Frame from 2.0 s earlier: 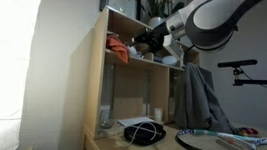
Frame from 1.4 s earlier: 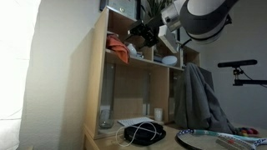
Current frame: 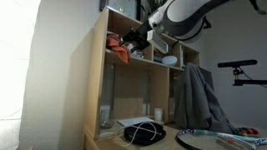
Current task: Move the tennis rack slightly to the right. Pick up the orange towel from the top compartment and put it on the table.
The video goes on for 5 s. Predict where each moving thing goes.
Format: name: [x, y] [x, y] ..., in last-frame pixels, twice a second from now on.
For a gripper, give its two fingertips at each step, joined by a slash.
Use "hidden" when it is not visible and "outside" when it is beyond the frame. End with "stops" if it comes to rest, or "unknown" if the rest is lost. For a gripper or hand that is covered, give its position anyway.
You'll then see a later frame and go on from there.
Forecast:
gripper: [131, 51]/[120, 45] [125, 52]/[120, 50] [122, 52]/[120, 51] [125, 54]/[117, 50] [126, 55]/[117, 50] [122, 55]/[106, 48] [126, 54]/[110, 47] [136, 59]/[122, 54] [134, 53]/[120, 48] stops

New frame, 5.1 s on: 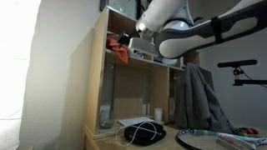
gripper: [134, 51]/[120, 47] [129, 50]/[122, 48] [124, 48]/[124, 48] [118, 46]/[118, 46] [119, 50]/[114, 48] [119, 50]/[114, 48] [121, 50]/[113, 48] [134, 45]/[121, 40] [138, 42]/[126, 40] [136, 44]/[127, 41] [138, 46]/[129, 43]

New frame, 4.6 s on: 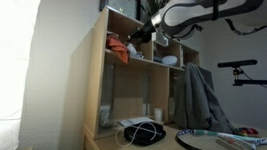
gripper: [137, 44]/[127, 41] [138, 46]/[128, 43] [134, 43]/[125, 42] [134, 44]/[124, 43] [131, 46]/[126, 45] [130, 47]/[129, 47] [133, 49]/[128, 49] [137, 51]/[128, 51] [136, 50]/[126, 51] [135, 51]/[125, 52] [133, 53]/[126, 54]

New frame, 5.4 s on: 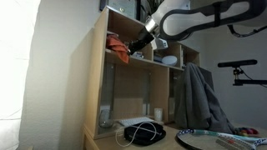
orange towel: [118, 47] [119, 47] [120, 47] [121, 46] [120, 43] [120, 42] [120, 41] [120, 41] [121, 45] [123, 49] [124, 51]
gripper: [131, 54]/[128, 54] [130, 54]/[129, 54] [133, 53]/[133, 53] [134, 49]/[133, 49] [133, 43]/[132, 43] [132, 37]/[132, 37] [132, 37]/[132, 37] [132, 39]/[132, 38] [134, 49]/[134, 48] [136, 60]/[136, 60] [137, 69]/[137, 69]

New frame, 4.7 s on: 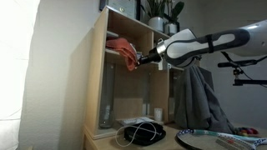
orange towel: [124, 50] [124, 52] [125, 66] [130, 113] [130, 97] [135, 91] [132, 95] [132, 107] [133, 114] [135, 118] [135, 119]
gripper: [137, 65]/[137, 65] [138, 72]/[137, 72] [141, 80]/[141, 80] [137, 73]/[137, 73] [137, 59]/[137, 59] [139, 55]/[139, 55] [138, 57]/[138, 57] [139, 70]/[139, 70] [140, 79]/[140, 79] [141, 85]/[141, 85] [143, 86]/[143, 86]

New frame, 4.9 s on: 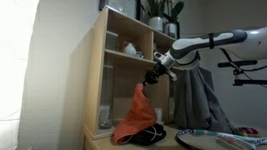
orange towel: [136, 119] [134, 117] [133, 115] [132, 114] [132, 115] [133, 121] [133, 125] [132, 127] stops
gripper: [142, 86]/[142, 86] [143, 85]/[143, 85] [140, 78]/[140, 78] [140, 77]/[140, 78] [140, 78]/[140, 78] [139, 92]/[139, 92] [139, 107]/[139, 108] [139, 117]/[139, 117] [139, 122]/[140, 122] stops

